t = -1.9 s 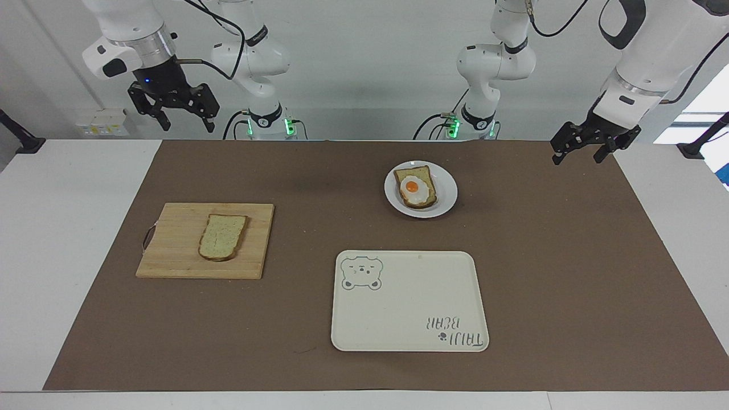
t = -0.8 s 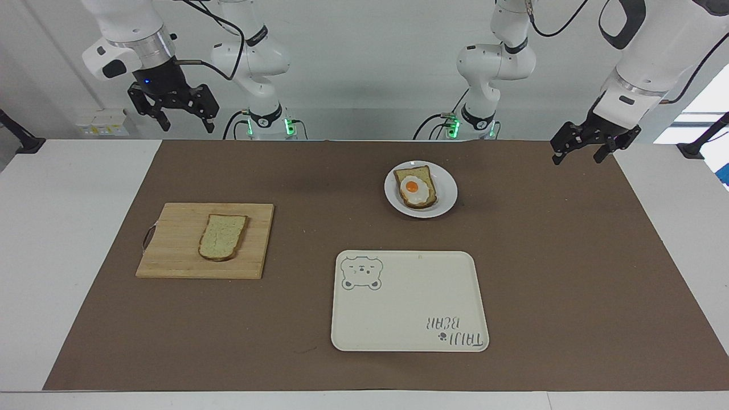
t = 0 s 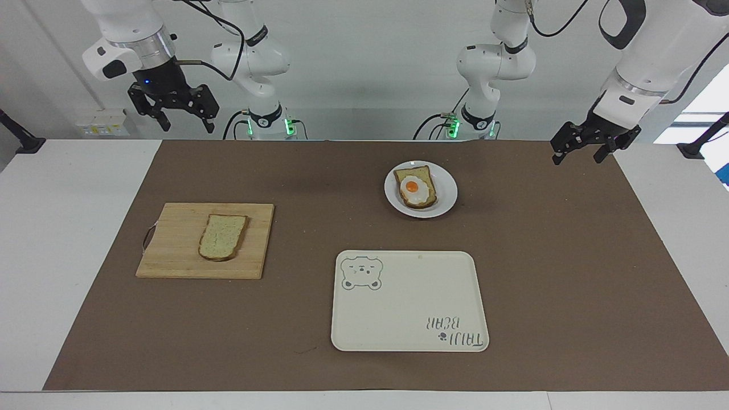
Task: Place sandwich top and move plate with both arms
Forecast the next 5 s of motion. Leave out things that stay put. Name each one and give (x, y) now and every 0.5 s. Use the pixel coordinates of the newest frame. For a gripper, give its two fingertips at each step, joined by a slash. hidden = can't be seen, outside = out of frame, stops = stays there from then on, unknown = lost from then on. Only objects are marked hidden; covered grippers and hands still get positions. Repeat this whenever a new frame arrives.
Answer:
robot's right gripper: (169, 128)/(210, 130) (169, 128)/(210, 130) (169, 128)/(210, 130) (169, 128)/(210, 130) (167, 130)/(208, 132) (165, 146)/(205, 148) (163, 167)/(200, 169) (169, 199)/(204, 200) (178, 219)/(210, 221) (184, 230)/(213, 232) (190, 232)/(218, 233)

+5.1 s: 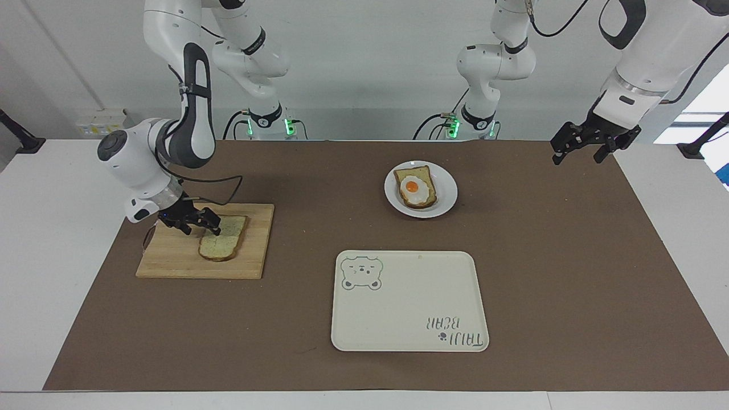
plain bread slice: (223, 237) (223, 237) (223, 237) (224, 237) (224, 239) (225, 234) (231, 221) (252, 207) (294, 200) (355, 195) (394, 182)
robot's right gripper: (190, 233)/(218, 233) (190, 234)/(217, 235) (202, 236)/(210, 237) (205, 237)/(206, 237) (205, 238)/(206, 238) (203, 233)/(204, 233) (208, 216)/(209, 216) (228, 203)/(229, 203) (278, 197)/(279, 196) (339, 190)/(340, 189) (379, 177)/(380, 177)

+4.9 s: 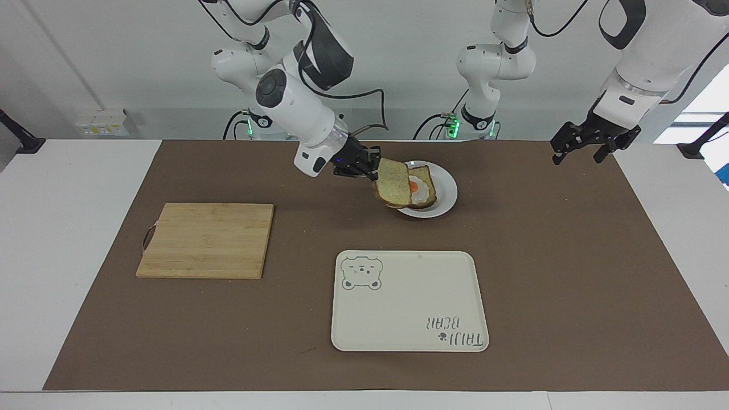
plain bread slice: (392, 182) (415, 179) (426, 181) (427, 184) (423, 185) (418, 191) stops
robot's left gripper: (558, 161)/(596, 160) (558, 161)/(596, 160) (558, 161)/(596, 160) (558, 161)/(596, 160) (551, 159)/(589, 159) (542, 155)/(577, 156) (537, 154)/(572, 155) (512, 170)/(542, 176) (482, 181)/(506, 194) (460, 186)/(480, 198) (443, 184)/(458, 193)
robot's right gripper: (373, 178)/(374, 178) (404, 175)/(406, 174) (412, 173)/(413, 173) (414, 180)/(415, 179) (410, 180)/(411, 180) (393, 193)/(407, 190) (359, 212)/(389, 206) (319, 214)/(351, 210) (274, 208)/(309, 206) (221, 180)/(260, 180) (186, 156)/(226, 156)

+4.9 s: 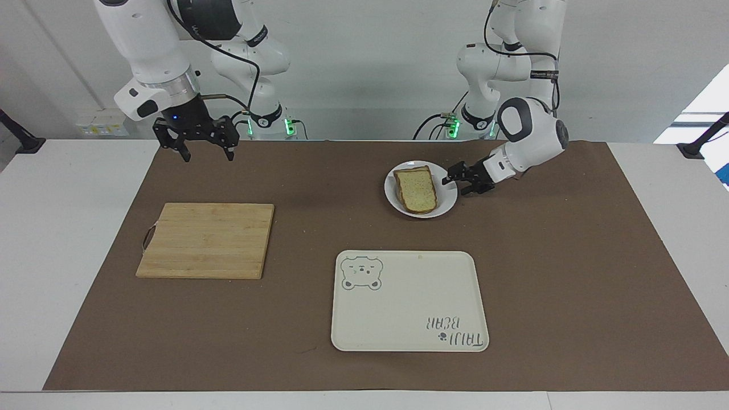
plain bread slice: (417, 191) (413, 191) (410, 192) (417, 199) (417, 216) (419, 241) (420, 265) (403, 286) (399, 292) stops
white round plate: (420, 189) (418, 189) (415, 189) (423, 196) (423, 213) (425, 238) (426, 259) (410, 280) (405, 286) stops
bread slice with fried egg: (416, 187) (412, 187) (409, 187) (416, 194) (416, 210) (417, 233) (418, 254) (402, 276) (397, 281) stops
robot's left gripper: (443, 183)/(460, 193) (442, 187)/(446, 190) (441, 186)/(442, 187) (451, 189)/(452, 190) (453, 207)/(454, 208) (458, 230)/(459, 231) (461, 248)/(462, 249) (440, 268)/(441, 269) (441, 276)/(446, 278) (478, 256)/(497, 261) (518, 226)/(548, 229)
robot's right gripper: (189, 158)/(229, 158) (165, 138)/(205, 139) (151, 123)/(192, 124) (155, 121)/(196, 122) (148, 120)/(189, 121) (145, 125)/(188, 126) stops

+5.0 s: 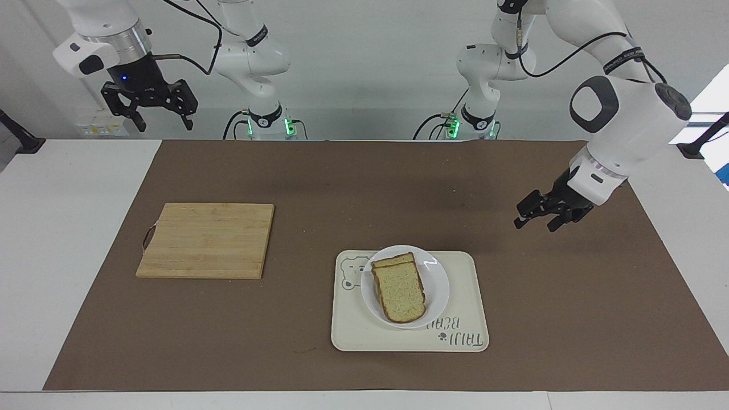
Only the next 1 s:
robot's left gripper: (519, 225)/(549, 228) (554, 182)/(591, 183) (579, 159)/(614, 158)

